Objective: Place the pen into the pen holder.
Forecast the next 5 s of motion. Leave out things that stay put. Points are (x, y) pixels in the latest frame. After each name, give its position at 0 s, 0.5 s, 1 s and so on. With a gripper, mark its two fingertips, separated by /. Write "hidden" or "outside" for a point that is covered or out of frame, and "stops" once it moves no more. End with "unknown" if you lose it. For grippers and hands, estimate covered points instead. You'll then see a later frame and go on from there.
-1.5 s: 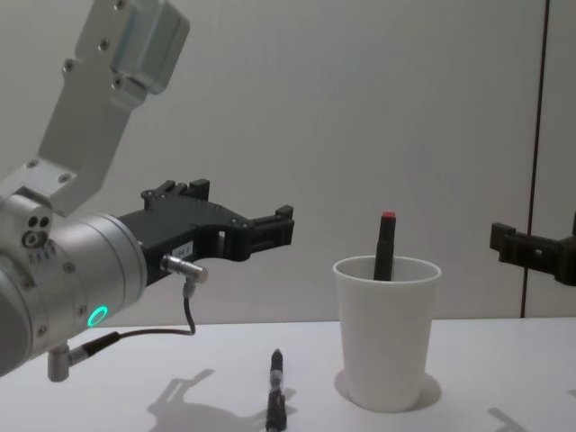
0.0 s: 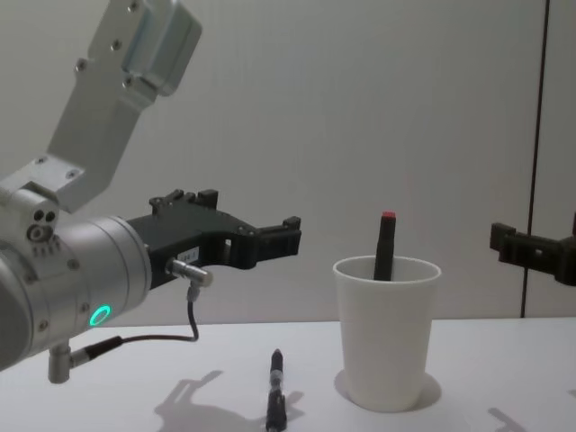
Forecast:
left gripper: (211, 201)/(294, 229) (214, 237)/(296, 251) (217, 273)/(297, 274) (214, 302)/(294, 300) (207, 318)/(293, 322) (203, 331)/(292, 339) (205, 344)/(294, 353) (209, 356)/(298, 365) (213, 368)/(302, 379) (222, 375)/(305, 388) (233, 378)/(304, 392)

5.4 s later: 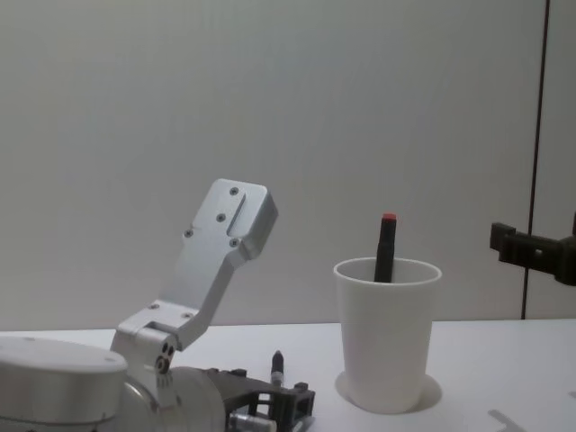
left gripper: (241, 381)/(303, 394) (257, 387)/(279, 394) stops

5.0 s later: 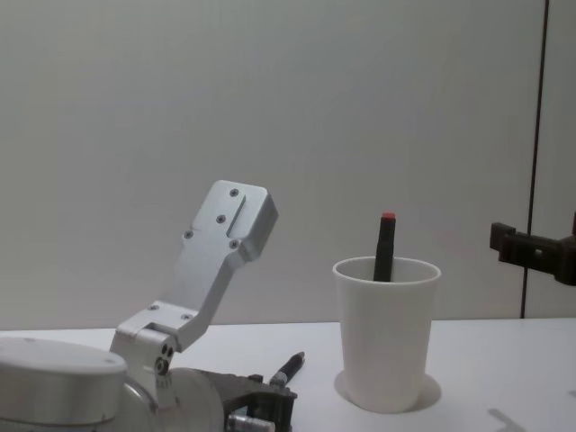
black ballpoint pen: (268, 390) (263, 365) (258, 320) (241, 279) (219, 234) (223, 185) (242, 152) (268, 149) (294, 152) (306, 154) (308, 155)
left gripper: (258, 386)/(276, 393) (254, 359)/(272, 368) (251, 311)/(269, 320) (232, 272)/(250, 280) (209, 229)/(228, 235) (212, 181)/(233, 186) (231, 148)/(253, 153) (256, 144)/(279, 150) (282, 147)/(305, 154) (293, 149)/(316, 157) (296, 151)/(318, 158)
right gripper: (497, 236)/(574, 223) (497, 236)/(574, 223) (497, 236)/(574, 223) (497, 236)/(574, 223) (497, 236)/(574, 223) (497, 236)/(574, 223) (497, 236)/(574, 223) (497, 236)/(574, 223) (497, 236)/(574, 223) (494, 238)/(574, 234) (468, 232)/(540, 257)

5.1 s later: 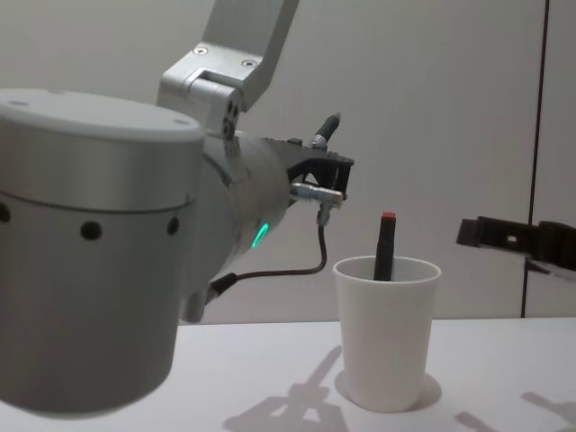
right gripper: (463, 231)/(533, 261) (462, 191)/(516, 239) (461, 150)/(499, 218) (453, 106)/(476, 192) (419, 50)/(426, 150) (373, 64)/(391, 159) (336, 87)/(363, 173) (308, 92)/(337, 175) (299, 100)/(326, 179) (297, 111)/(321, 175) (303, 129)/(313, 154)

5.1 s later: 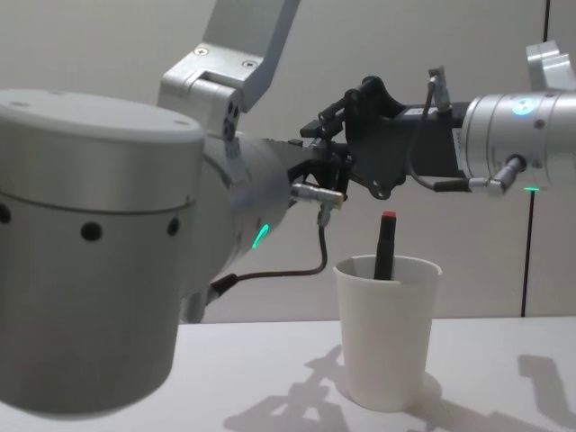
black ballpoint pen: (308, 158) (308, 158) (308, 158) (318, 153) (358, 142) (420, 129) (461, 126) (467, 110) (451, 99) (432, 116) (415, 137)
left gripper: (296, 152)/(319, 159) (294, 151)/(322, 159) (284, 148)/(335, 161) (267, 145)/(356, 165) (229, 136)/(333, 161) (150, 115)/(255, 148) (48, 78)/(154, 107) (0, 26)/(48, 47) outside outside outside
right gripper: (304, 133)/(311, 149) (304, 134)/(311, 150) (305, 134)/(312, 150) (317, 127)/(324, 143) (360, 113)/(369, 129) (425, 101)/(435, 116) (471, 91)/(482, 104) (474, 73)/(485, 82) (453, 62)/(466, 68) (432, 77)/(446, 82) (412, 100)/(427, 101)

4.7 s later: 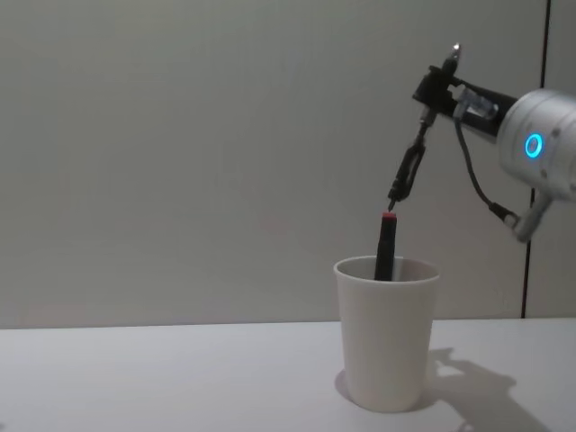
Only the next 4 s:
black ballpoint pen: (424, 127) (410, 144) (395, 161) (384, 203) (376, 257) (369, 311) stops
white paper cup: (386, 331) (386, 331) (386, 331) (382, 331) (377, 330) (372, 329) stops
left gripper: outside outside outside outside outside outside outside (0, 25)/(59, 49) (81, 101)/(184, 127)
right gripper: (423, 88)/(437, 92) (405, 107)/(420, 108) (386, 126)/(402, 124) (365, 132)/(398, 134) (344, 133)/(402, 143) (323, 133)/(407, 151) (323, 133)/(407, 151) (370, 163)/(452, 173) (439, 203)/(523, 202)

